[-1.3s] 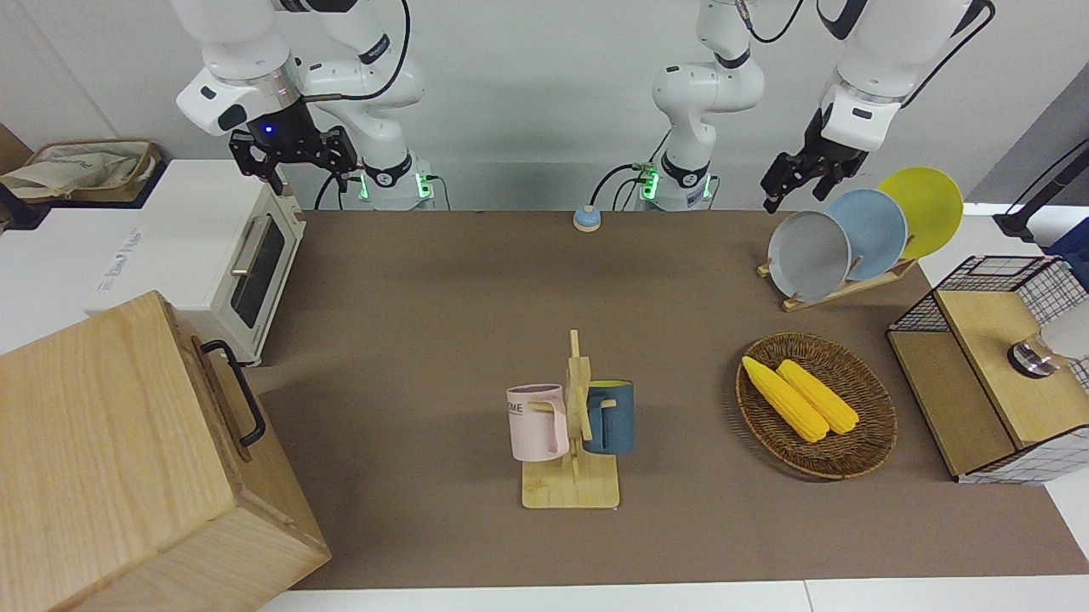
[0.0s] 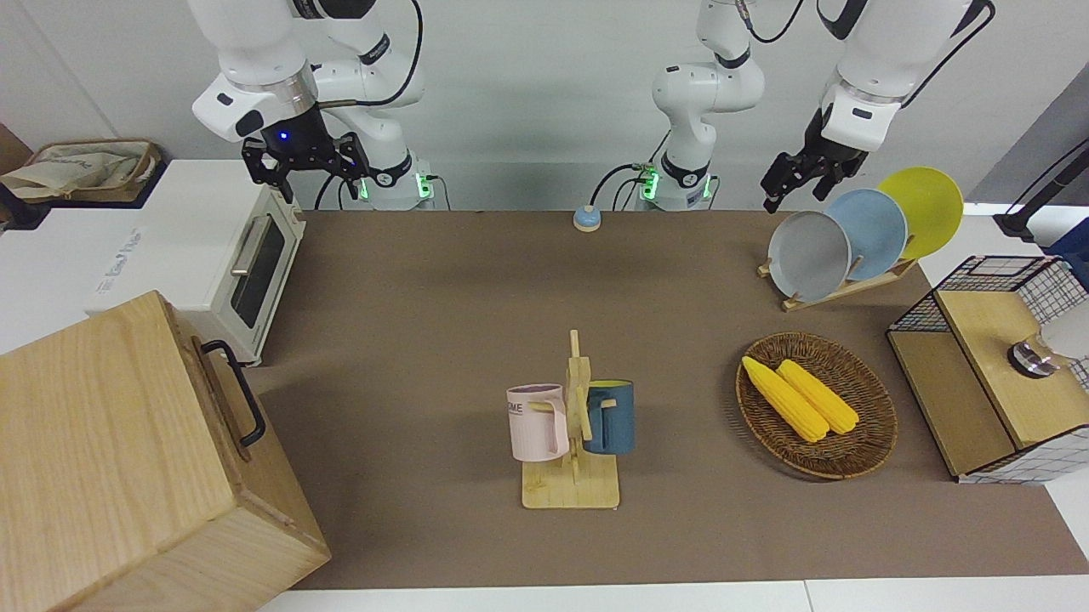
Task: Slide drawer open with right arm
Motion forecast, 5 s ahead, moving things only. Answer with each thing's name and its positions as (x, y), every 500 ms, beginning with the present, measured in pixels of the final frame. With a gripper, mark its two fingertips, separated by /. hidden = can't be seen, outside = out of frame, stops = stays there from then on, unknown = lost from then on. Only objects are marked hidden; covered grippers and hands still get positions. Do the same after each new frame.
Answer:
wooden drawer with black handle: (145, 456) (145, 456) (145, 456) (145, 456) (145, 456) (145, 456) (145, 456) (145, 456) (145, 456) (148, 454) (167, 444)
left gripper: (284, 197)/(354, 194) (293, 221)/(362, 219) (301, 244)/(370, 245) (302, 264)/(362, 271) (297, 281)/(345, 297) (287, 299)/(327, 323) (260, 321)/(300, 348) (234, 343)/(276, 373) (219, 363)/(257, 388) (216, 374)/(243, 391) (243, 366)/(261, 380)

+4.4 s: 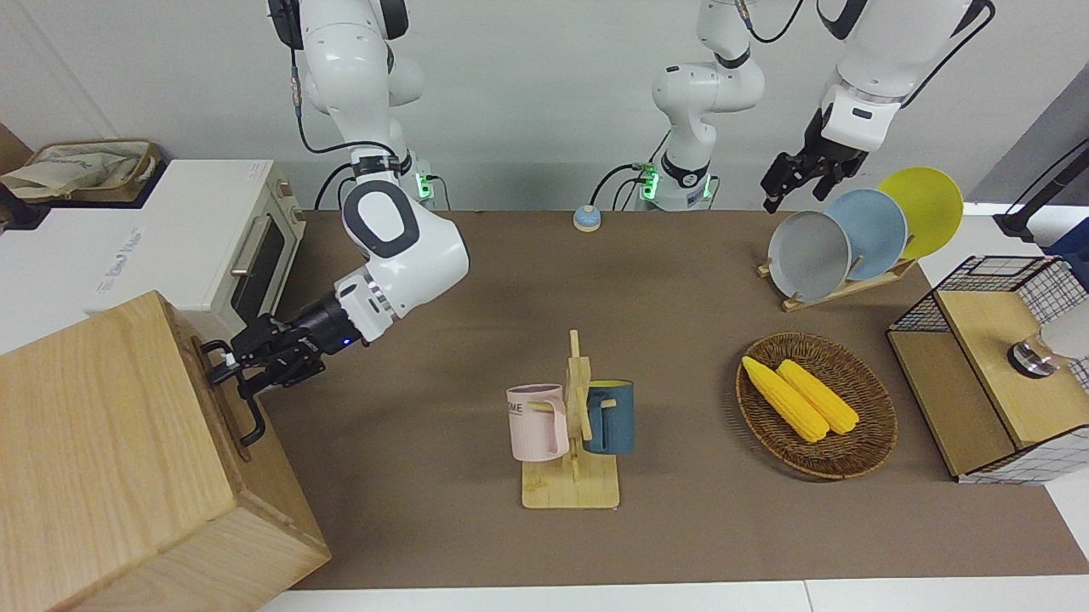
wooden drawer with black handle: (145, 456) (163, 446) (181, 436) (229, 410) (262, 391) (287, 376) (308, 364) stops
small green packet: hidden hidden (209, 401) (258, 375) (293, 356) (320, 340) (342, 326) stops
left gripper: (211, 376)/(240, 393) (237, 368)/(257, 382) (264, 360)/(275, 372) (318, 334)/(327, 345) (353, 316)/(362, 327) (378, 301)/(387, 312) (400, 287)/(408, 297) (397, 272)/(415, 292) (394, 261)/(424, 292) (415, 248)/(444, 280) (425, 240)/(457, 270)

